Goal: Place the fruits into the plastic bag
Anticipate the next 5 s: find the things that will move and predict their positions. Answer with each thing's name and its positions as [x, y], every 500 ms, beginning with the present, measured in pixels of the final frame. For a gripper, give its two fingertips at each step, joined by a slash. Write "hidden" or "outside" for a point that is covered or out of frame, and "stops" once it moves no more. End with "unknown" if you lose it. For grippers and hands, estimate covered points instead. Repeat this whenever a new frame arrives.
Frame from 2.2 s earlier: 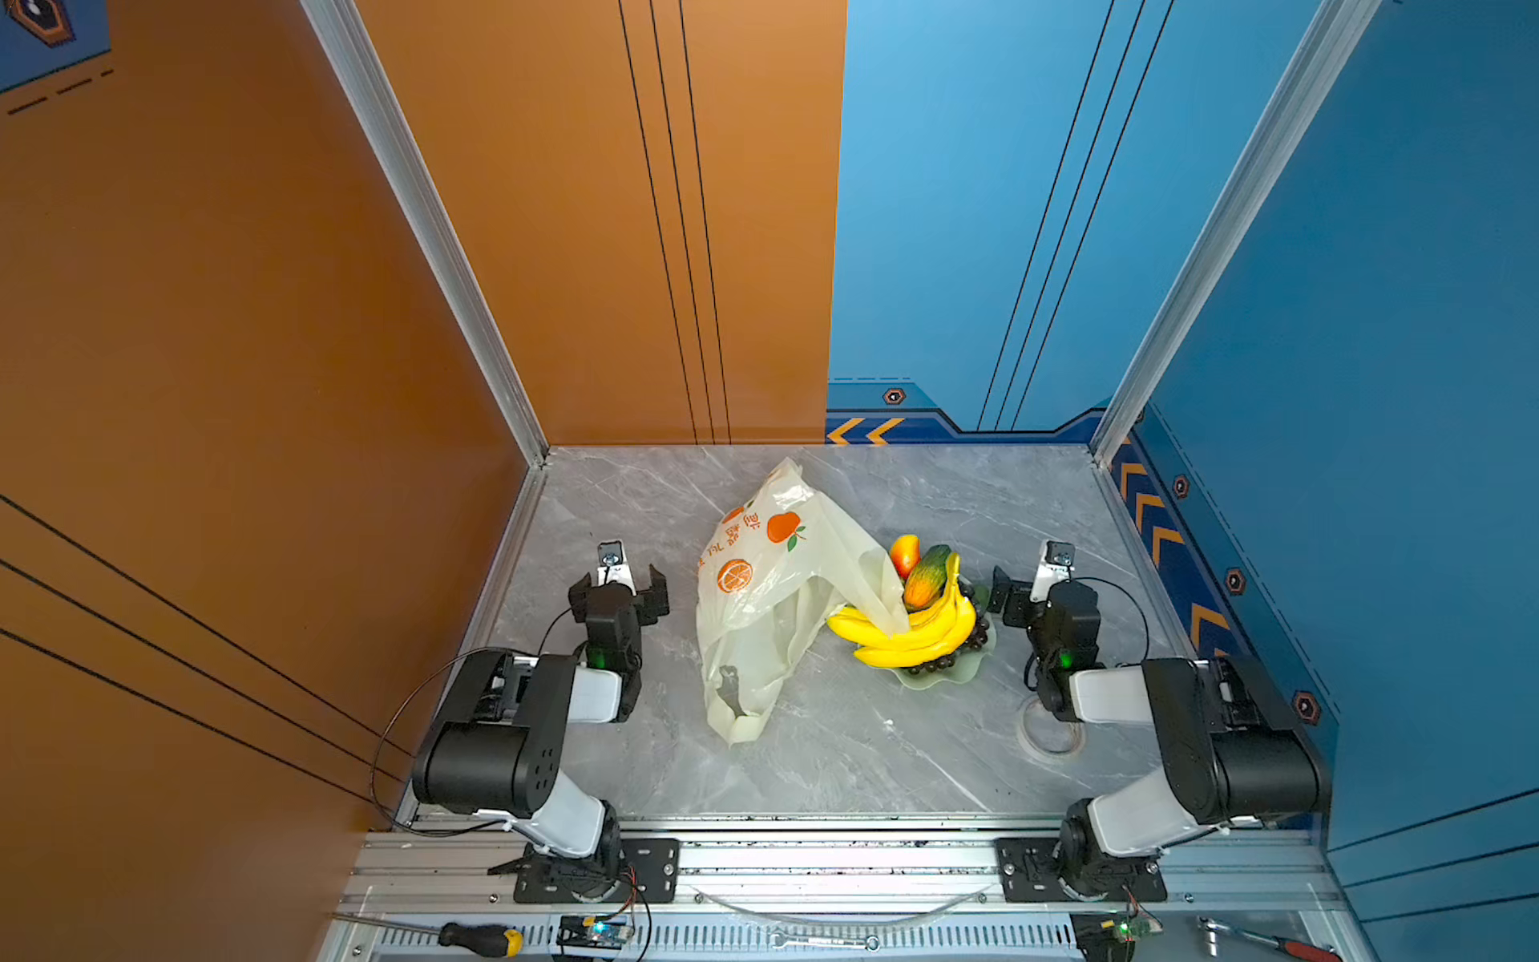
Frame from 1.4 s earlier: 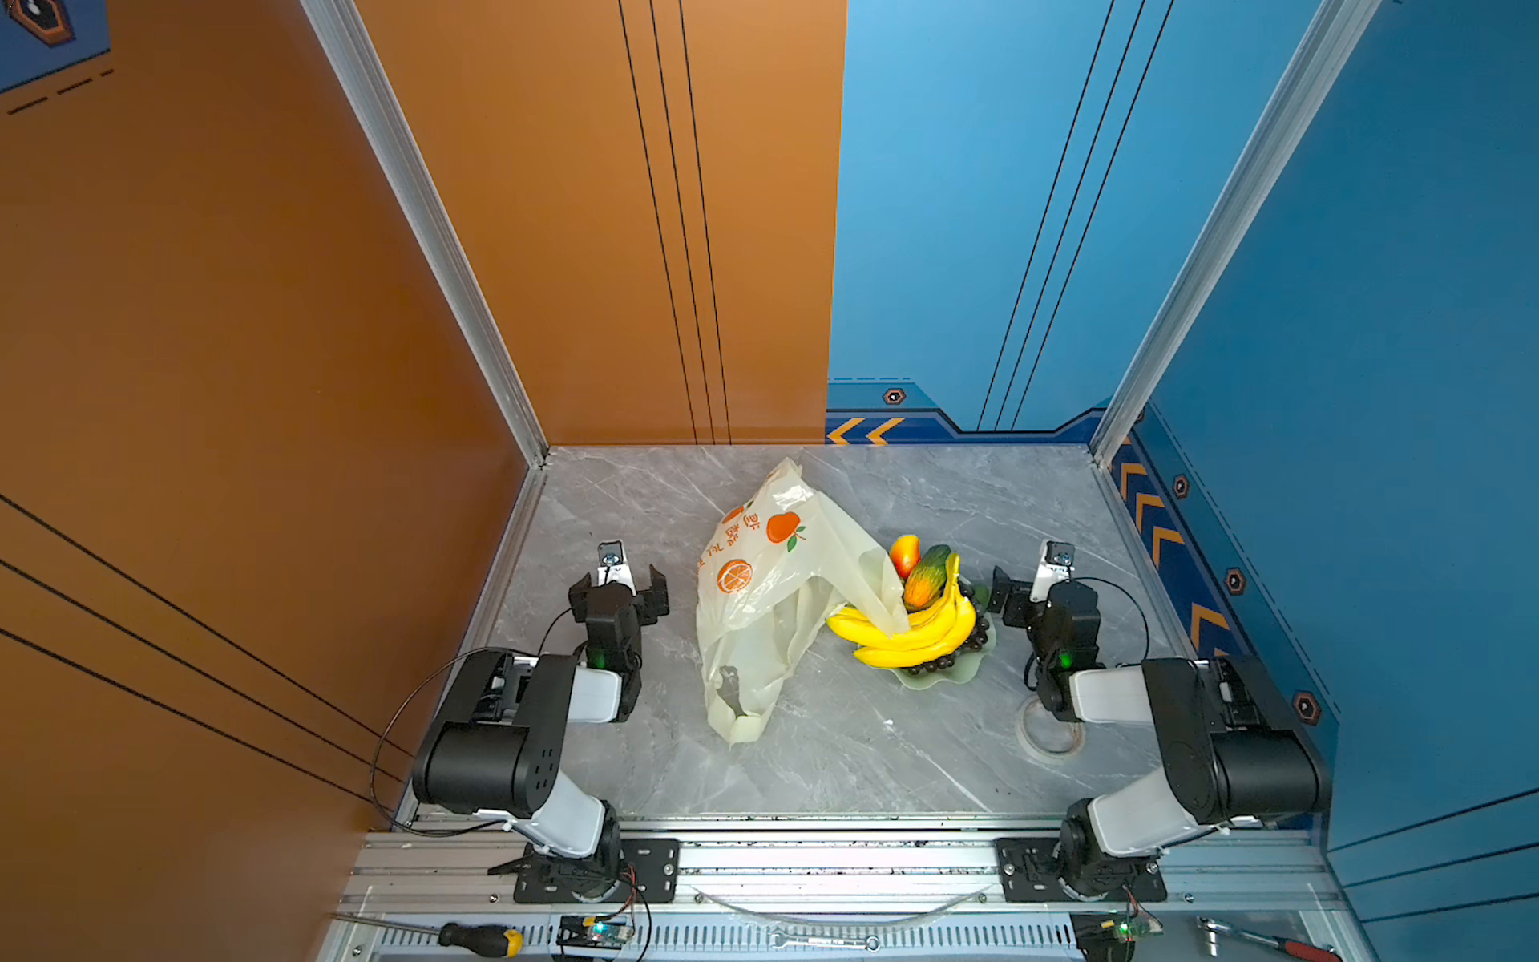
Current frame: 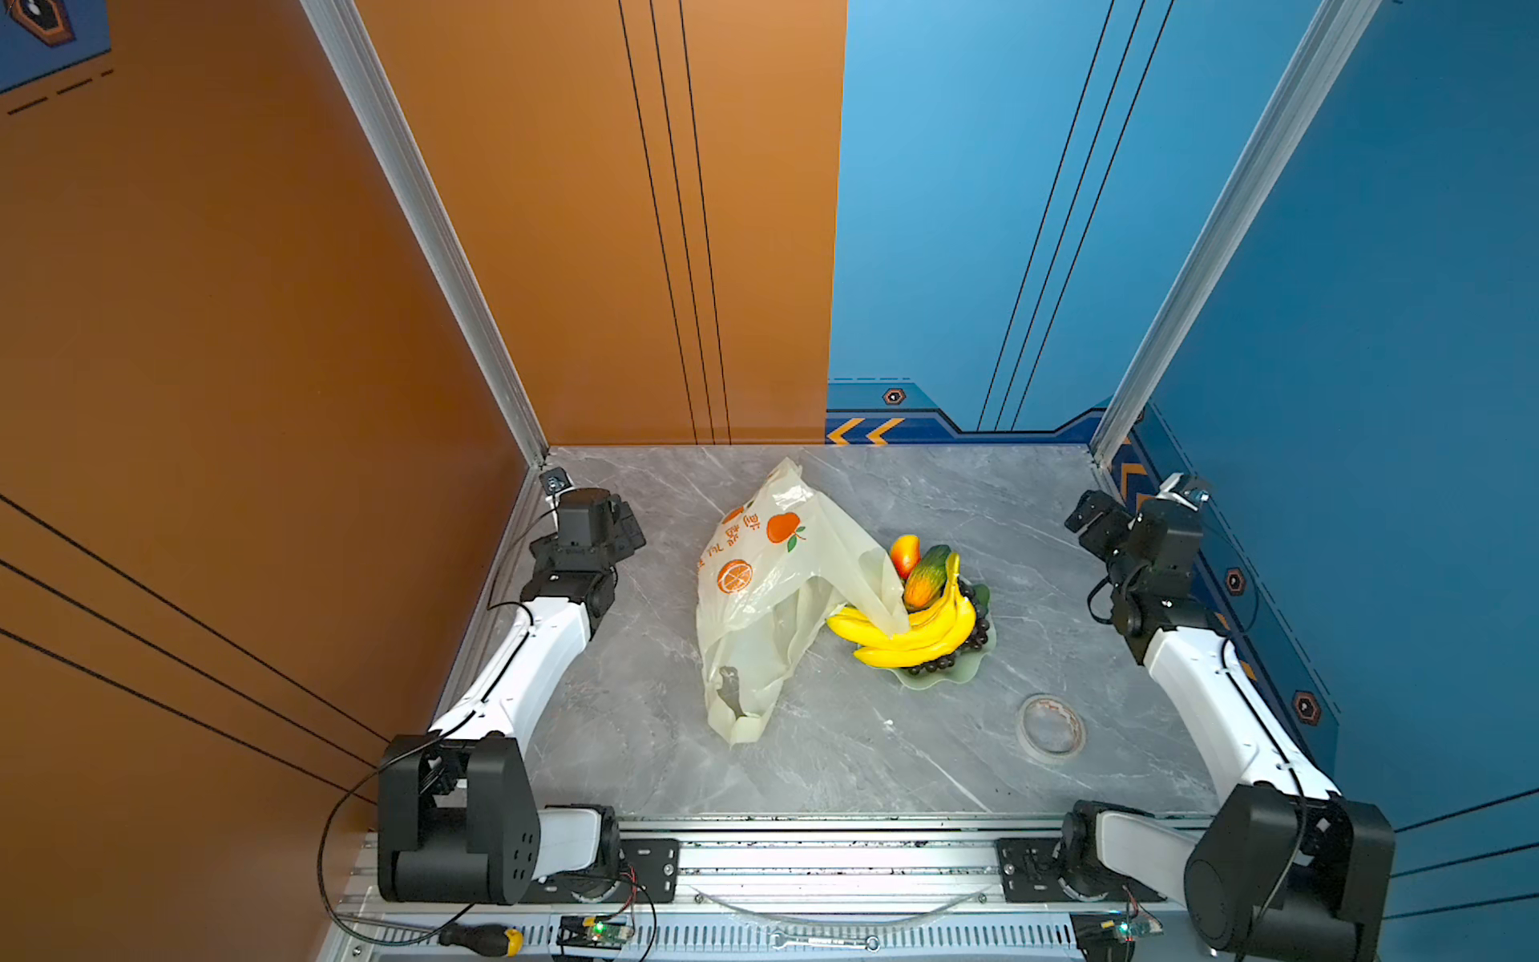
plastic bag with orange fruit print: [777, 592] [777, 592] [777, 592] [777, 592] [777, 592] [775, 589] [774, 584] [777, 575] [778, 562] [762, 479] [738, 408]
robot's left gripper: [563, 540]/[619, 515] [610, 576]/[662, 544] [664, 714]/[719, 680] [691, 750]/[738, 707] [710, 722]/[745, 683] [725, 705]/[726, 703] [724, 692]/[724, 692] [721, 682]/[721, 682] [703, 627]/[703, 627] [694, 440]/[694, 440] [690, 484]/[690, 484]
robot's right gripper: [1088, 496]/[1143, 534] [952, 412]/[1014, 426] [827, 579]/[882, 539] [828, 611]/[879, 566] [834, 619]/[885, 575] [833, 621]/[884, 575] [843, 613]/[884, 580] [862, 599]/[864, 598] [857, 505]/[858, 505] [809, 386]/[811, 387] [850, 389]/[851, 388]

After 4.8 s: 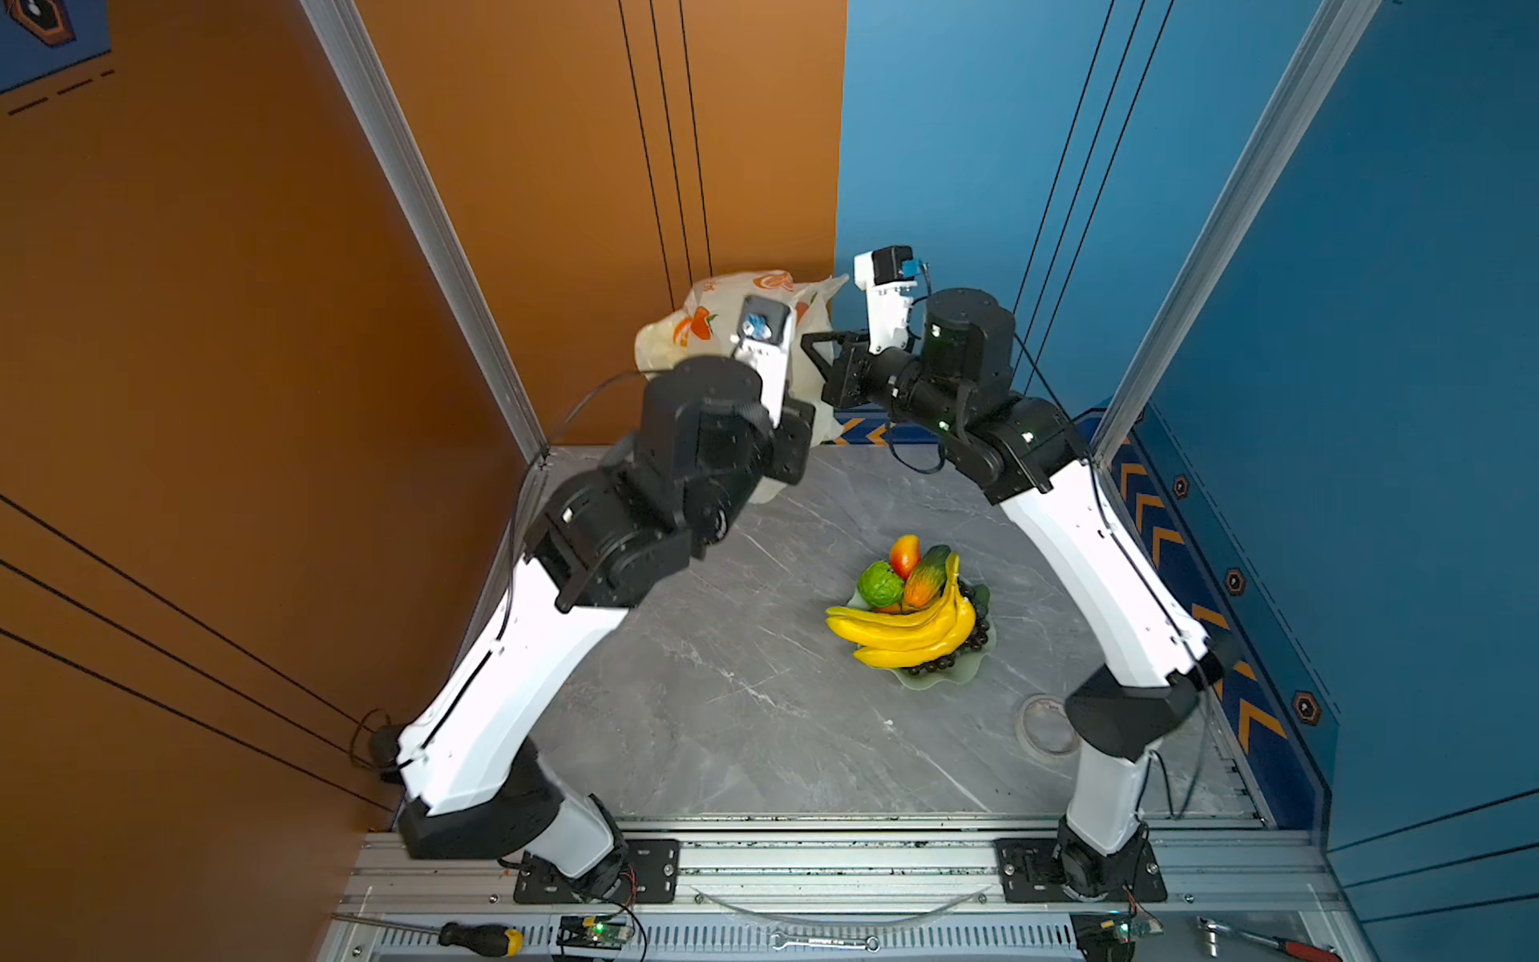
plastic bag with orange fruit print: [741, 368] [733, 469] [750, 544] [745, 536] [733, 356] [685, 481] [725, 543] [748, 549] stops
robot's left gripper: [781, 383]/[781, 383] [659, 574]/[659, 574] [648, 557]/[648, 557] [650, 562]/[650, 562] [732, 318]/[732, 318] [663, 621]/[663, 621] [674, 556]/[674, 556] [677, 554]/[677, 554] [715, 553]/[715, 553] [739, 543]/[739, 543] [756, 548]/[756, 548]
robot's right gripper: [807, 340]/[809, 340] [847, 489]/[849, 489] [824, 476]/[825, 475] [819, 477]/[820, 477] [791, 307]/[793, 306] [825, 537]/[827, 537] [829, 474]/[831, 473] [872, 490]/[873, 489] [838, 494]/[879, 490] [846, 571]/[890, 557] [857, 567]/[901, 550]

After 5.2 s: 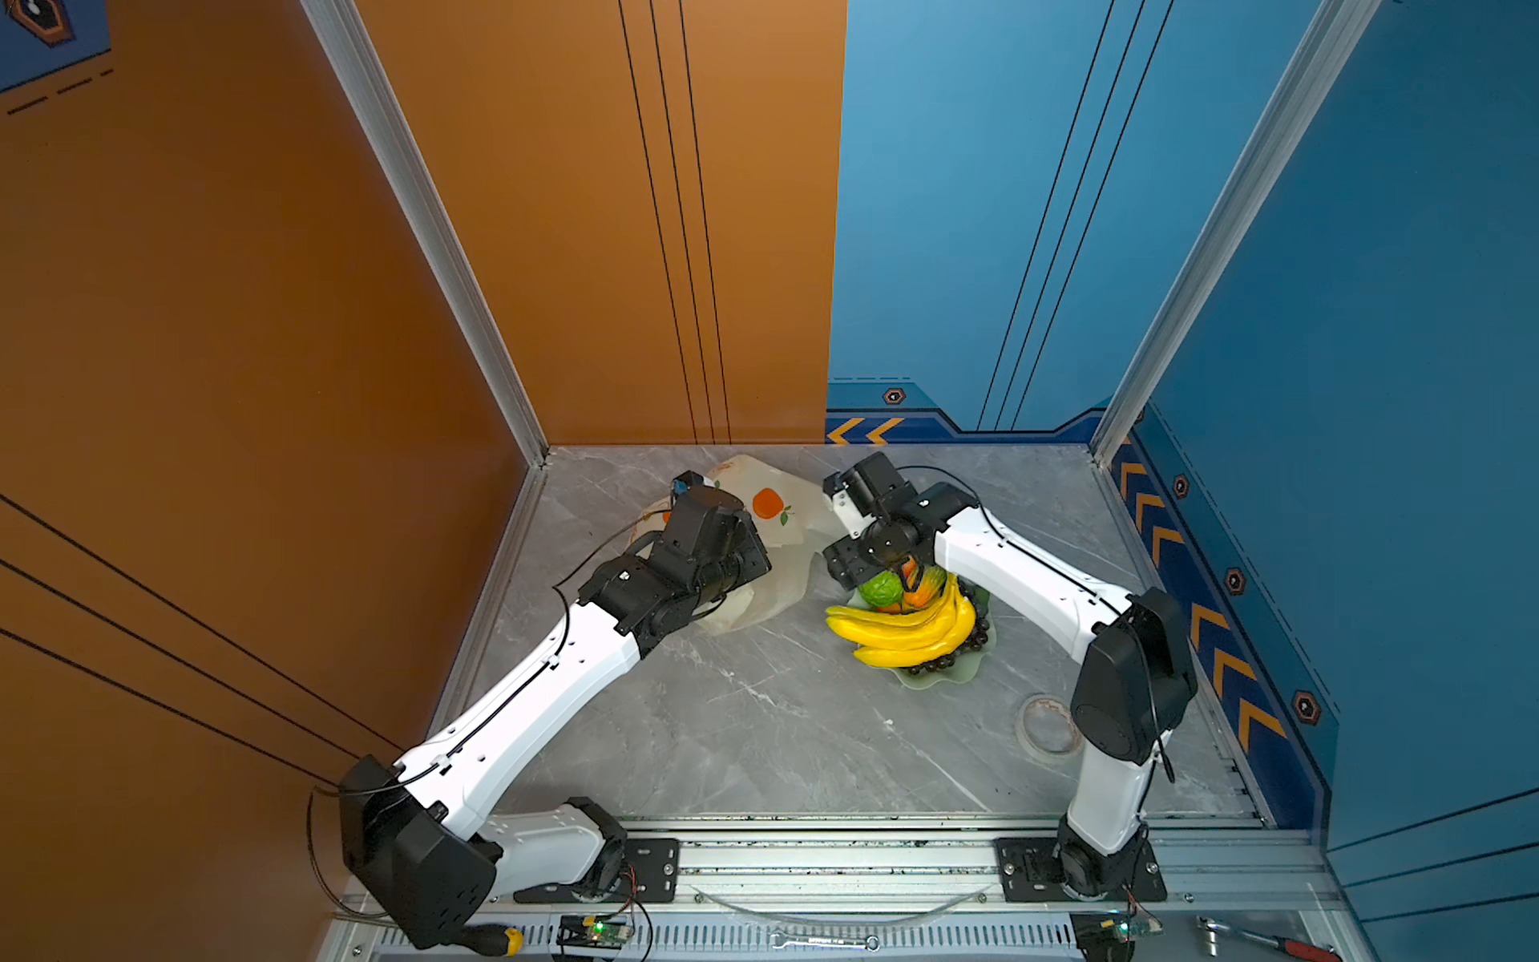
robot's left gripper: [758, 548]/[758, 548] [759, 536]/[759, 536] [742, 550]/[742, 550] [744, 559]/[744, 559] [770, 562]/[770, 562] [779, 568]/[779, 568] stops
robot's right gripper: [834, 571]/[874, 546] [794, 547]/[829, 517] [863, 491]/[865, 491] [877, 495]/[918, 491] [951, 551]/[1018, 564] [959, 597]/[1017, 632] [932, 607]/[986, 639] [927, 609]/[973, 640] [934, 607]/[972, 633] [938, 608]/[967, 627] [951, 600]/[977, 620]

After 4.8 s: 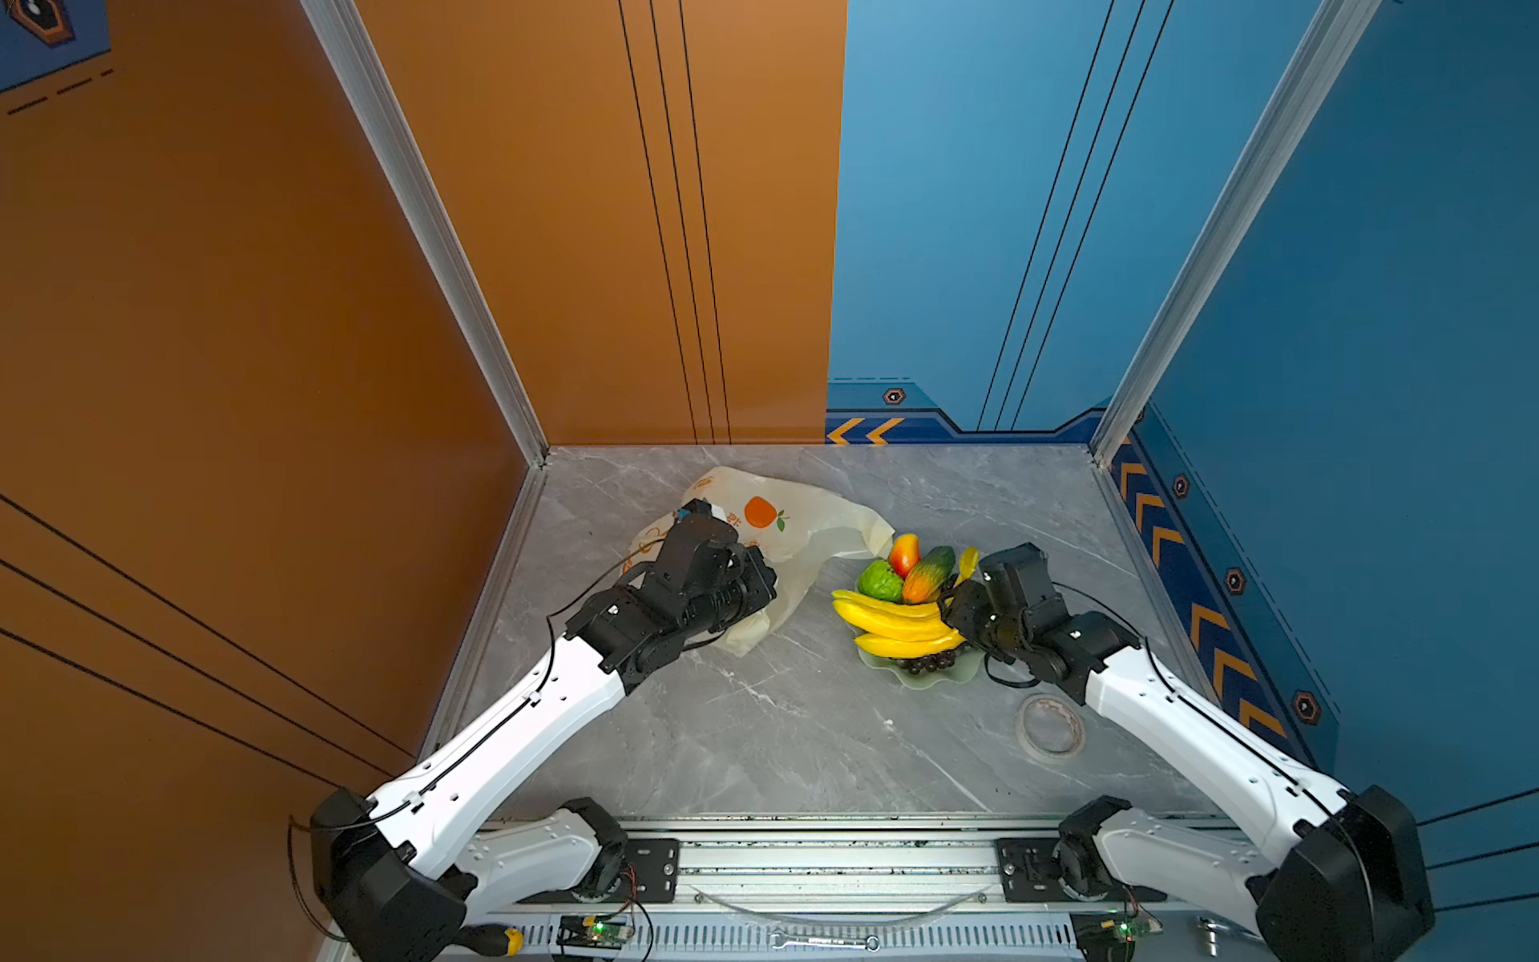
plastic bag with orange fruit print: [755, 551] [755, 551] [752, 550] [748, 546] [745, 546] [745, 546] [743, 547] [738, 551] [724, 565] [724, 544] [790, 517]
bunch of yellow bananas: [914, 618] [918, 593] [878, 543] [839, 532] [808, 540] [797, 546] [775, 560] [748, 575] [724, 594] [733, 558] [790, 510]
robot's left gripper: [776, 576]/[776, 576] [775, 577]/[775, 577] [768, 572]/[768, 572] [746, 537]/[746, 537] [748, 526]/[748, 526] [753, 515]/[753, 515] [767, 509]/[767, 509] [749, 473]/[749, 473] [761, 448]/[761, 448] [780, 427]/[780, 427] [759, 503]/[759, 503]
robot's right gripper: [944, 602]/[971, 621] [959, 576]/[985, 598] [918, 514]/[948, 529] [877, 495]/[912, 499] [847, 498]/[882, 496] [830, 503]/[864, 499] [805, 488]/[838, 490] [787, 538]/[818, 538] [753, 552]/[782, 543] [743, 525]/[773, 518] [839, 460]/[871, 463]

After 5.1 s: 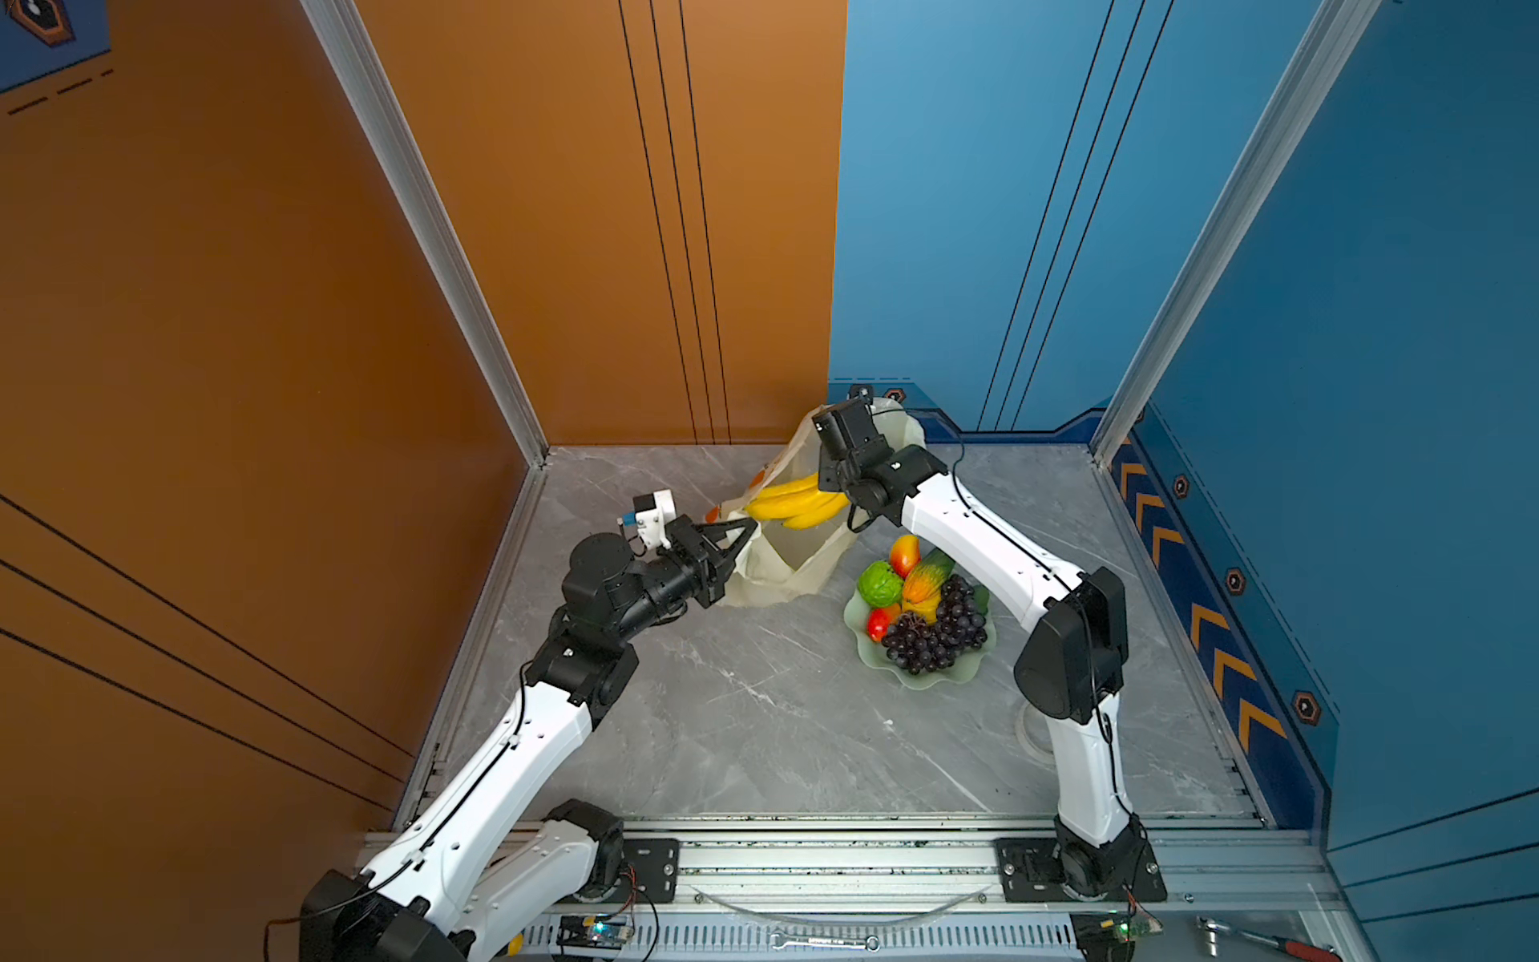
plastic bag with orange fruit print: [803, 512] [784, 546] [784, 541] [789, 534] [795, 531] [821, 531] stops
bunch of yellow bananas: [801, 500] [777, 572] [782, 548] [794, 544] [798, 544] stops
robot's left gripper: [755, 523]/[755, 523] [740, 561]/[740, 561] [741, 560]/[741, 560] [748, 520]/[748, 520] [749, 518]/[749, 518] stops
robot's right gripper: [831, 458]/[864, 460] [789, 527]/[819, 526] [797, 513]/[839, 515] [798, 506]/[847, 510] [805, 459]/[857, 470] [814, 438]/[860, 461] [857, 399]/[902, 426] [1013, 538]/[1070, 569] [984, 613]/[1041, 639] [940, 606]/[995, 617] [935, 606]/[986, 605]

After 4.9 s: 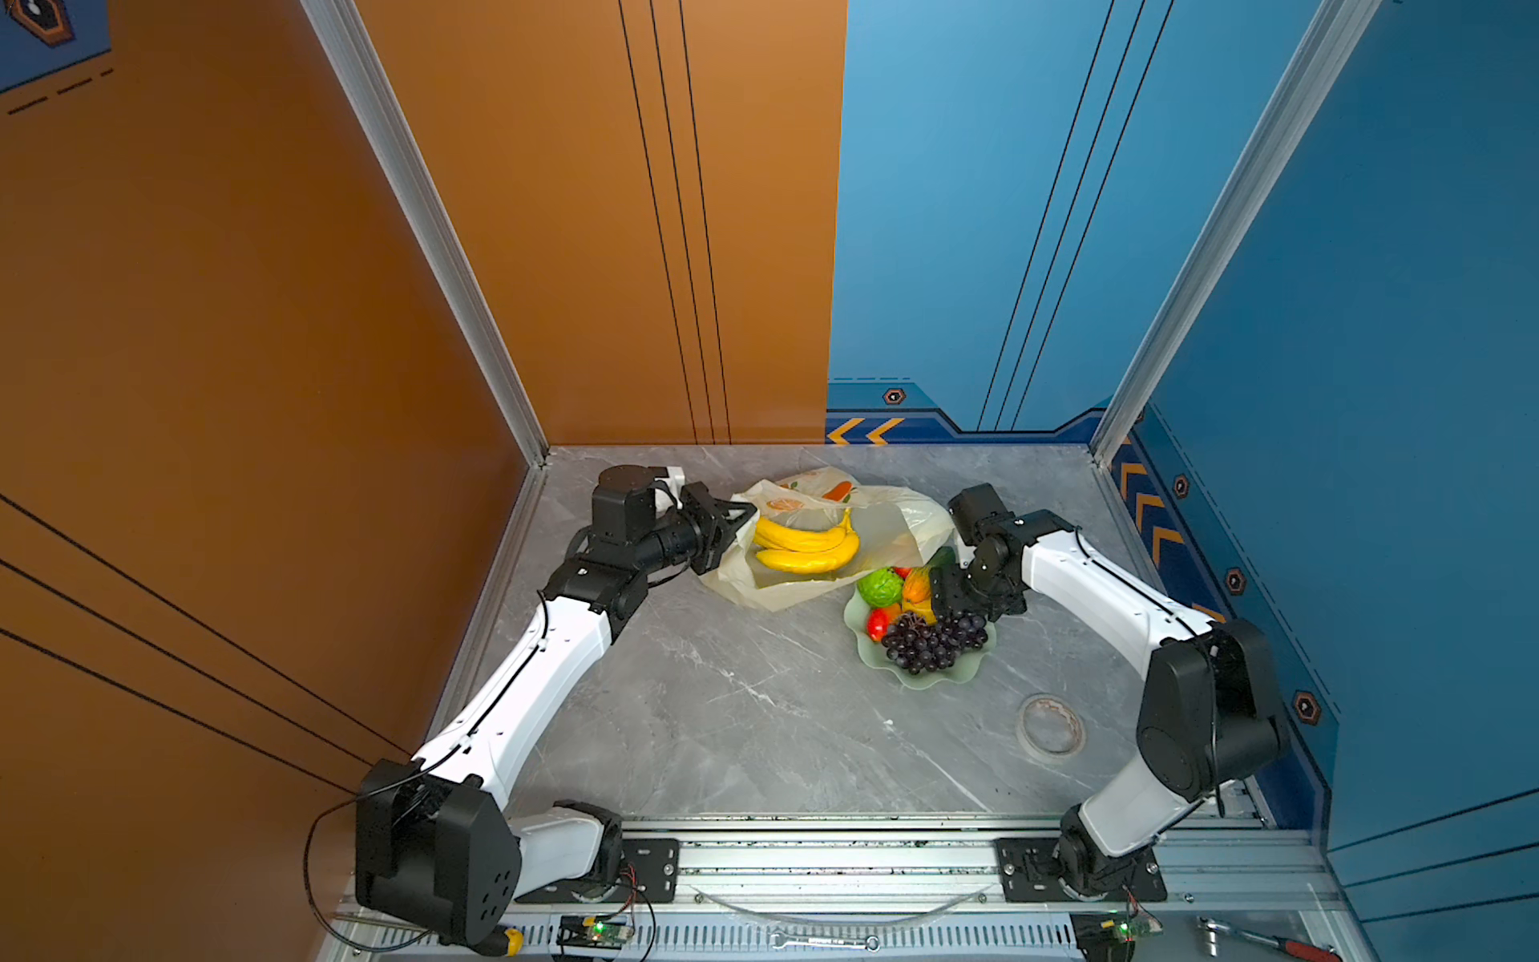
dark grape bunch with green leaf: [964, 616] [964, 616] [962, 613] [964, 608] [967, 616] [967, 616] [968, 609] [976, 589] [993, 563] [984, 507] [907, 493]
robot's right gripper: [937, 606]/[989, 606] [936, 604]/[980, 603] [944, 598]/[973, 598] [941, 587]/[980, 588] [937, 614]/[979, 614] [946, 611]/[965, 611] [953, 605]/[963, 605] [964, 581]/[974, 581] [989, 553]/[1001, 554] [980, 497]/[991, 499] [900, 481]/[909, 483]

